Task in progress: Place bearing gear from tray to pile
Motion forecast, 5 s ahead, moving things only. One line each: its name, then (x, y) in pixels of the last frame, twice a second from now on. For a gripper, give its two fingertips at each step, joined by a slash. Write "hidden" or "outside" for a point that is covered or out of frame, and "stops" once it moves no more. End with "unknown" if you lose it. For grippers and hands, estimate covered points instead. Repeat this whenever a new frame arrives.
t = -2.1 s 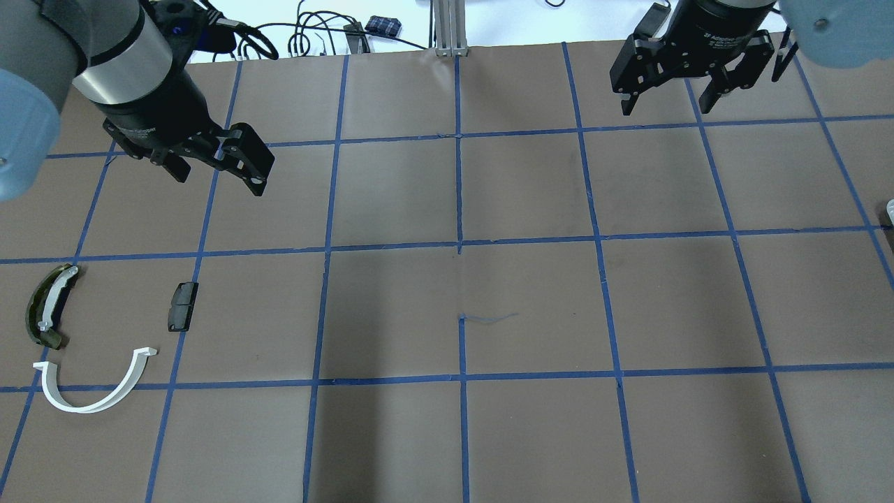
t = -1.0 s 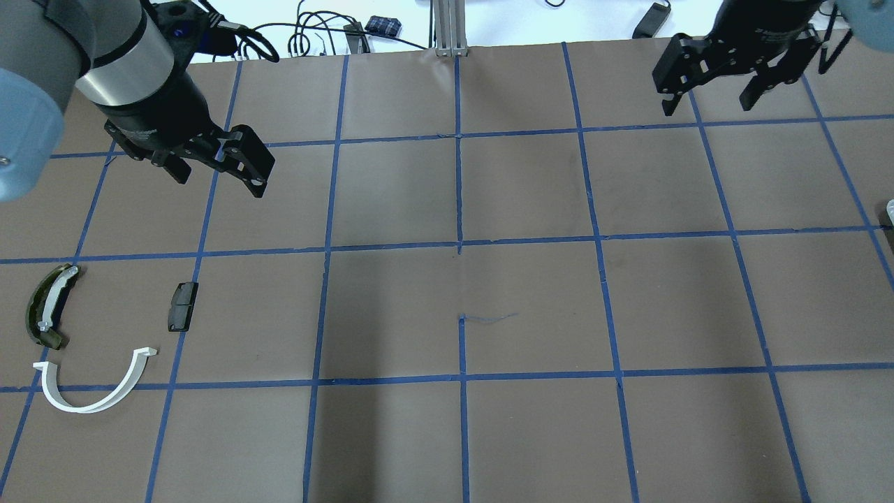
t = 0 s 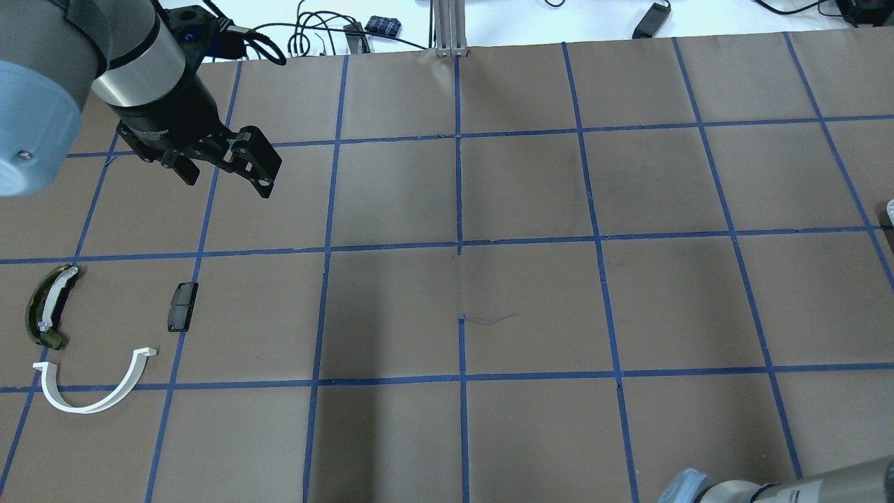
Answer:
small black bearing gear: hidden hidden hidden hidden hidden hidden hidden hidden hidden (753, 141) (652, 156)
robot's right gripper: outside outside outside outside outside outside outside outside outside (821, 139)/(830, 127) (649, 158)/(661, 150)

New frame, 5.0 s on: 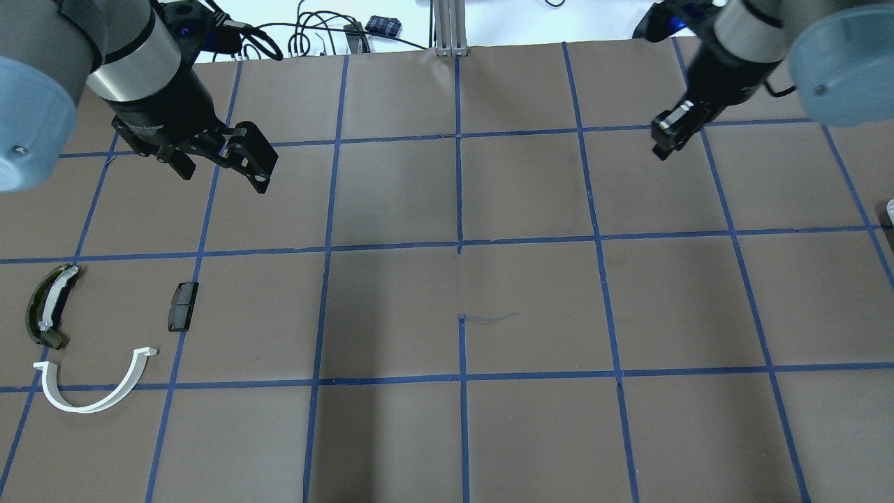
small black bearing gear: (661, 154) (549, 187) (481, 241) (468, 266) stops
robot's left gripper: (203, 185)/(270, 195) (203, 185)/(269, 195) (203, 188)/(269, 198) (203, 189)/(268, 199) (262, 198)/(325, 199) (412, 219)/(470, 214) (452, 240)/(504, 234) (449, 253)/(499, 248) (448, 260)/(496, 257) (450, 268)/(495, 265) (464, 274)/(497, 272)
robot's right gripper: (660, 155)/(672, 147) (547, 187)/(561, 181) (488, 246)/(501, 242) (474, 264)/(500, 257) (563, 225)/(611, 200) (756, 204)/(792, 164) outside outside outside outside outside

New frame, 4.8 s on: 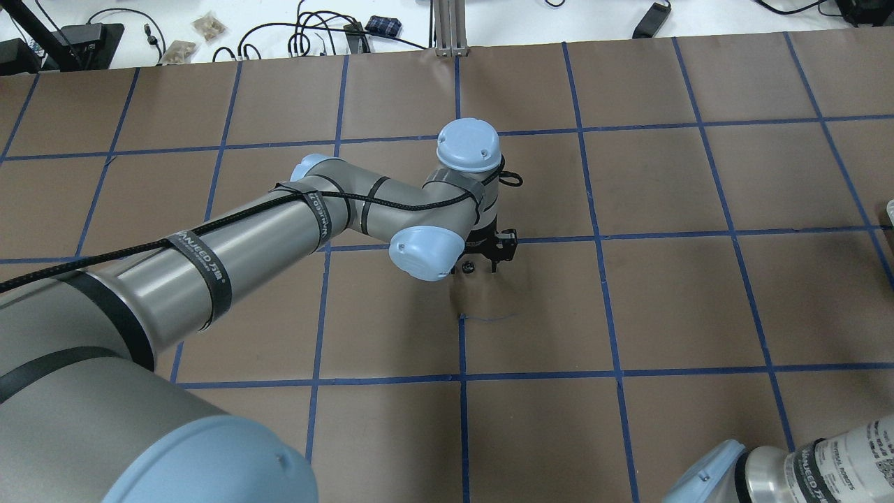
small black bearing gear: (468, 267) (472, 271) (455, 259) (369, 240) (232, 228) (168, 271) (128, 309) (130, 305) (130, 305) (130, 305) hidden
small black bearing gear: hidden hidden (876, 152) (806, 147) (670, 140) (554, 190) (464, 235) (459, 253) stops
robot's left gripper: (460, 273)/(497, 271) (470, 276)/(492, 275) (467, 268)/(479, 268) (380, 241)/(393, 242) (237, 235)/(248, 237) (135, 291)/(146, 292) (136, 320)/(147, 321) (116, 267)/(156, 272) (150, 208)/(197, 219) (228, 201)/(278, 209) (358, 235)/(411, 235)
robot's right gripper: outside outside outside (836, 135)/(845, 123) (670, 140)/(683, 132) (527, 183)/(542, 180) (468, 245)/(481, 243) (459, 241)/(488, 235) (489, 154)/(547, 148) (612, 102)/(683, 101) (655, 121)/(725, 117)

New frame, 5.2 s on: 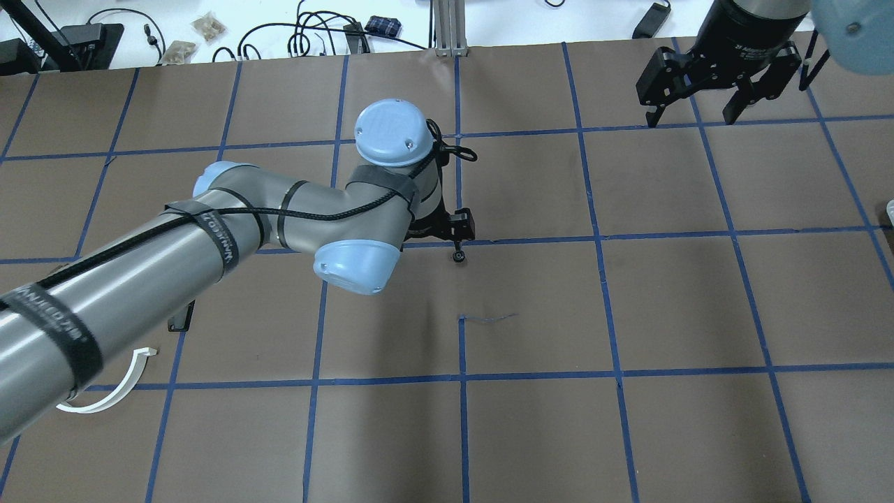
small black bearing gear: (458, 256) (458, 256) (458, 256) (458, 256) (458, 256) (458, 256) (461, 256) (465, 257) (455, 249) (363, 219) (212, 214)
robot's left gripper: (407, 250)/(458, 248) (447, 266)/(496, 263) (455, 256)/(501, 254) (467, 258)/(488, 257) (469, 259)/(486, 258) (462, 260)/(491, 258) (464, 260)/(489, 259) (472, 259)/(479, 259) (458, 250)/(465, 250) (373, 219)/(380, 220) (220, 220)/(227, 222)
robot's right gripper: (655, 122)/(727, 118) (647, 105)/(721, 105) stops

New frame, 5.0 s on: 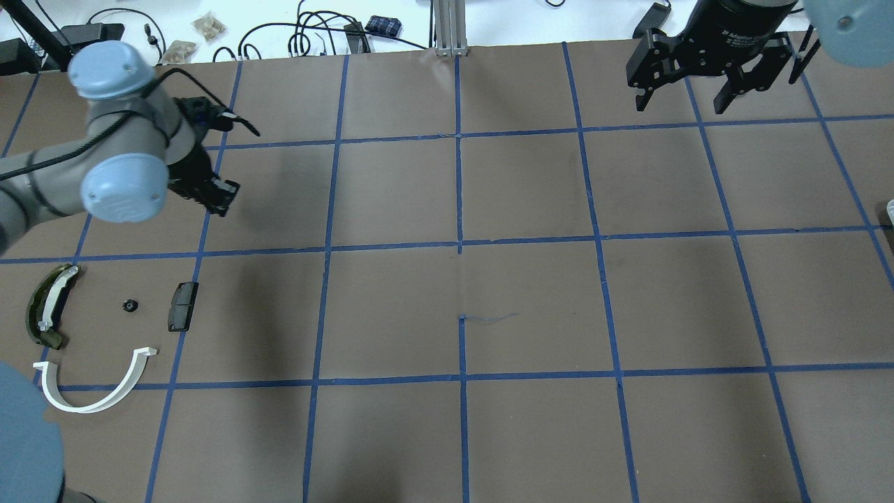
small black bearing gear: (217, 211) (147, 258) (83, 303) (88, 323) (103, 328) (108, 321) (113, 315) stops
robot's left gripper: (232, 219)/(239, 220) (103, 265)/(110, 267) (96, 312)/(102, 313) (100, 333)/(106, 333) (115, 337)/(121, 338) (117, 319)/(136, 321) (106, 267)/(148, 276) (180, 187)/(232, 198) (276, 172)/(339, 178) (242, 156)/(310, 160) (231, 165)/(302, 160)

